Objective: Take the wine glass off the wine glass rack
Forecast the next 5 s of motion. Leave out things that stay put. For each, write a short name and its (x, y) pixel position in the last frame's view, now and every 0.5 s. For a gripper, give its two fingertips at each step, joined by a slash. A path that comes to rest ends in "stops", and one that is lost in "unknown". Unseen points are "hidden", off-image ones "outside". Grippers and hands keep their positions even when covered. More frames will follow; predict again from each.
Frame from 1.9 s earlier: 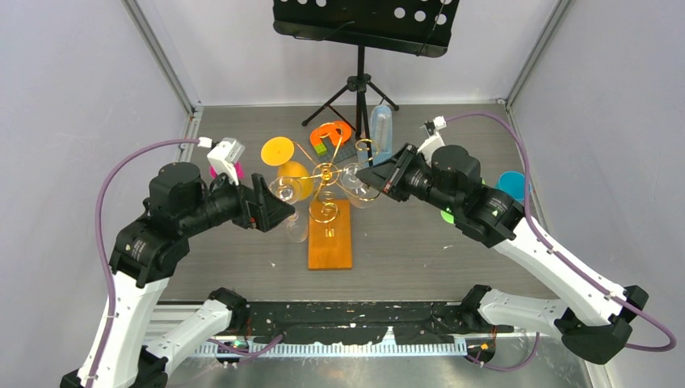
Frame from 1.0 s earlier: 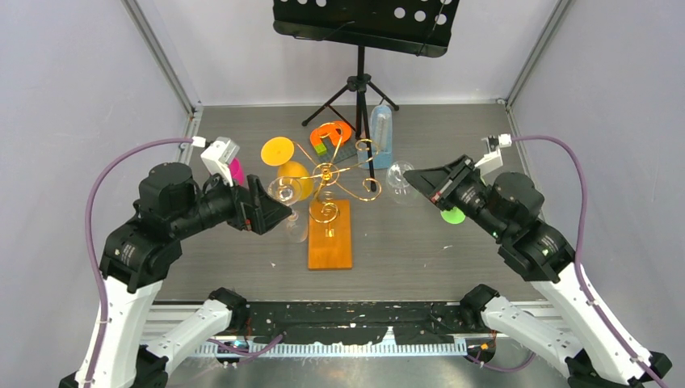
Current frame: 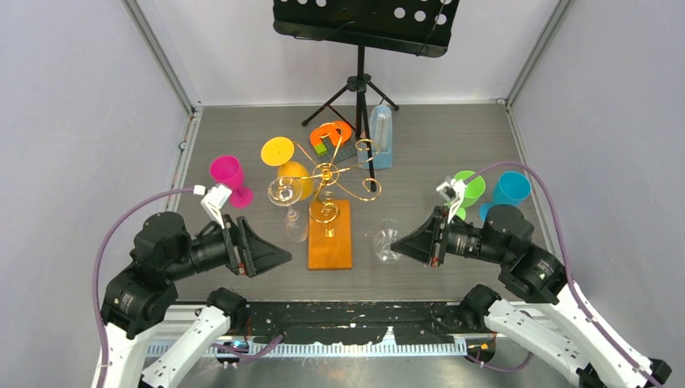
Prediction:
clear wine glass: (386, 242) (348, 255) (315, 262) (291, 261) (279, 256) (280, 252) (284, 255) (288, 258) (292, 262) (291, 280) (285, 295)
robot's left gripper: (276, 247)/(292, 252) (279, 265)/(289, 263) (280, 273)/(285, 268) (285, 275)/(285, 270) (285, 275)/(283, 273) (286, 271)/(284, 270) (289, 271)/(288, 271) (290, 271)/(290, 271) (293, 276)/(292, 276) (290, 296)/(290, 297) (270, 322)/(270, 323)
robot's right gripper: (392, 245)/(392, 244) (350, 285)/(350, 284) (324, 290)/(324, 288) (297, 291)/(297, 289) (281, 286)/(281, 285) (281, 284)/(281, 282) (285, 281)/(286, 279) (284, 289)/(287, 275) (300, 281)/(306, 257) (338, 257)/(344, 229) (320, 300)/(316, 271)

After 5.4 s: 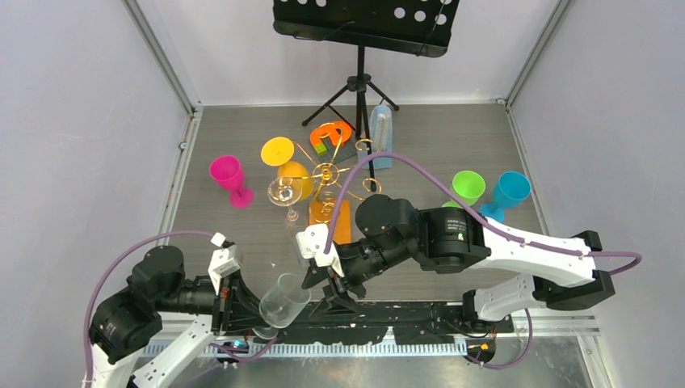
clear wine glass: (280, 304) (277, 305) (274, 306) (305, 295) (359, 276) (397, 242) (415, 207) (424, 191) (428, 184) (430, 180) (432, 179)
robot's left gripper: (272, 318)/(272, 320) (270, 318)/(270, 320) (269, 316)/(269, 318) (267, 292)/(270, 328) (265, 279)/(273, 314) (266, 276)/(275, 310) (262, 272)/(275, 303) (258, 271)/(272, 301) (256, 271)/(271, 299) (254, 268)/(271, 292) (252, 261)/(271, 282)
robot's right gripper: (312, 316)/(304, 288) (297, 324)/(288, 299) (288, 315)/(288, 313) (309, 316)/(308, 314) (377, 289)/(377, 287) (403, 241)/(404, 240) (411, 204)/(412, 204) (419, 181)/(421, 180) (422, 177)/(424, 176) (423, 177)/(424, 177) (424, 174)/(433, 172)

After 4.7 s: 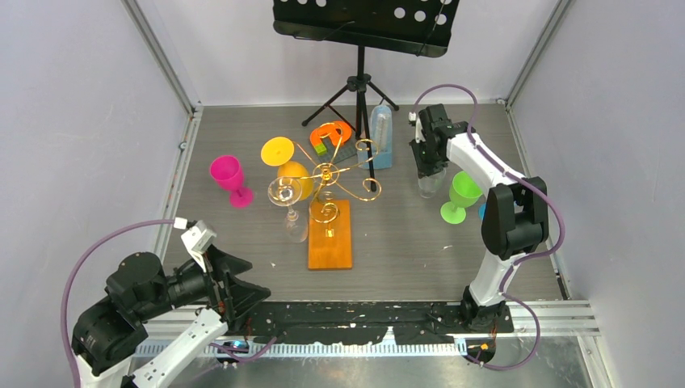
yellow plastic goblet: (289, 170) (289, 170) (289, 170) (289, 170) (289, 170) (289, 170) (289, 170) (289, 170) (286, 175) (283, 177) (279, 182)
robot's left gripper: (253, 266)/(271, 289) (247, 249)/(268, 270) (255, 220)/(280, 232) (268, 196)/(294, 204) (267, 186)/(291, 190) (274, 182)/(296, 185) (268, 179)/(290, 181) (277, 183)/(297, 186) (282, 187)/(297, 190) (284, 191)/(295, 192) (289, 195)/(295, 194)
robot's right gripper: (422, 176)/(426, 175) (430, 164)/(444, 162) (443, 146)/(463, 144) (434, 161)/(451, 156) (419, 180)/(432, 172) (415, 184)/(428, 176) (413, 187)/(426, 178) (412, 187)/(425, 179) (410, 189)/(423, 181) stops

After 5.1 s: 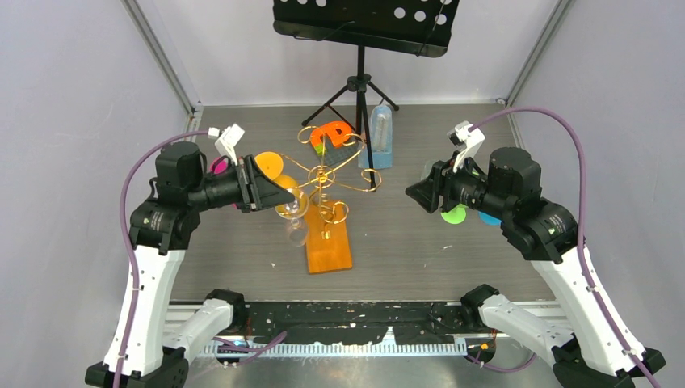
tall clear flute glass: (295, 220) (285, 214) (283, 215) (282, 214) (284, 212) (283, 211) (277, 209) (274, 208) (276, 209) (272, 209) (265, 207)
robot's left gripper: (290, 197)/(294, 196) (292, 199)/(292, 199) (289, 198)/(289, 198) (284, 195)/(284, 195) (278, 187)/(278, 187) (276, 189)/(276, 188) (268, 188)/(268, 188) (264, 187)/(264, 186) (265, 188)/(265, 188) (262, 189)/(262, 189) (251, 187)/(251, 186)

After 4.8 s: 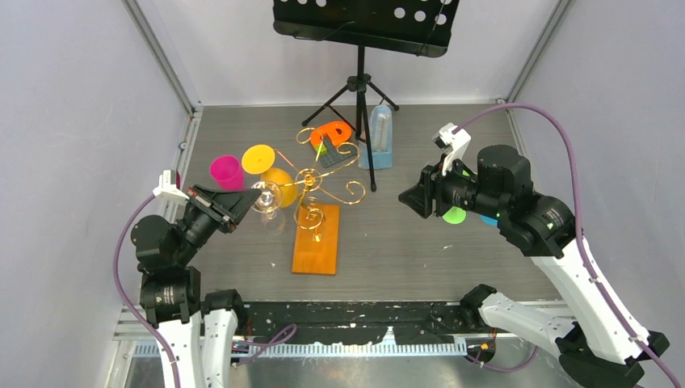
tall clear flute glass: (270, 208) (260, 206) (262, 199) (273, 200) (285, 206) (283, 222) (288, 237) (306, 249) (324, 262) (354, 266) (369, 271)
robot's left gripper: (257, 188)/(257, 187) (247, 185)/(247, 185) (250, 173)/(250, 173) (262, 174)/(262, 173) (280, 184)/(280, 183) (277, 206)/(277, 205) (280, 230)/(280, 230) (295, 244)/(295, 244) (326, 251)/(327, 251) (364, 259)/(365, 259) (394, 271)/(395, 272)
robot's right gripper: (401, 197)/(412, 188) (402, 199)/(413, 190) (404, 202)/(414, 192) (406, 203)/(417, 193) (411, 203)/(422, 194) (413, 206)/(424, 196) (414, 205)/(425, 196) (412, 209)/(423, 201) (411, 217)/(422, 209) (410, 241)/(423, 230) (405, 259)/(416, 250)

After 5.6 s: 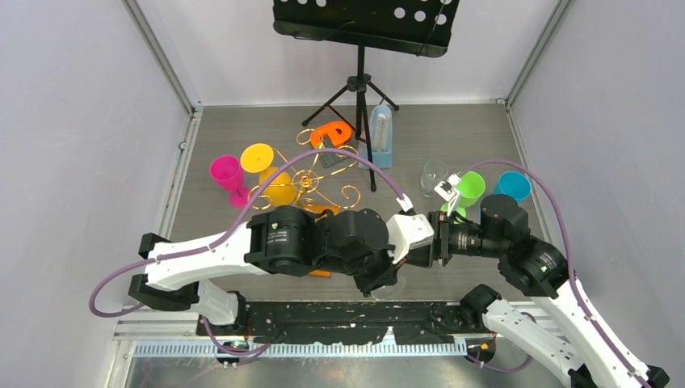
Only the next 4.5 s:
tall clear flute glass: (385, 277) (370, 238) (369, 235) (369, 233) (378, 229) (405, 221) (429, 213) (409, 217) (399, 240) (399, 241)
gold wire glass rack with wooden base: (309, 204) (309, 204) (309, 204) (309, 204) (309, 204) (309, 204) (309, 204) (305, 203) (294, 201) (302, 202)
yellow plastic goblet: (270, 176) (270, 176) (270, 176) (270, 176) (270, 176) (270, 176) (269, 176) (264, 177) (249, 175) (263, 172)
robot's left gripper: (395, 279)/(395, 280) (400, 281)/(401, 282) (403, 280)/(403, 281) (404, 281)/(404, 282) (407, 270)/(419, 304) (394, 256)/(414, 298) (367, 240)/(393, 271) (345, 248)/(369, 270) (333, 258)/(354, 269) (340, 263)/(364, 274)
robot's right gripper: (392, 256)/(401, 252) (380, 250)/(388, 250) (370, 258)/(376, 259) (372, 260)/(373, 260) (380, 261)/(381, 261) (404, 250)/(406, 250) (426, 228)/(428, 227) (416, 230)/(418, 228) (413, 247)/(413, 245) (413, 248)/(413, 245)

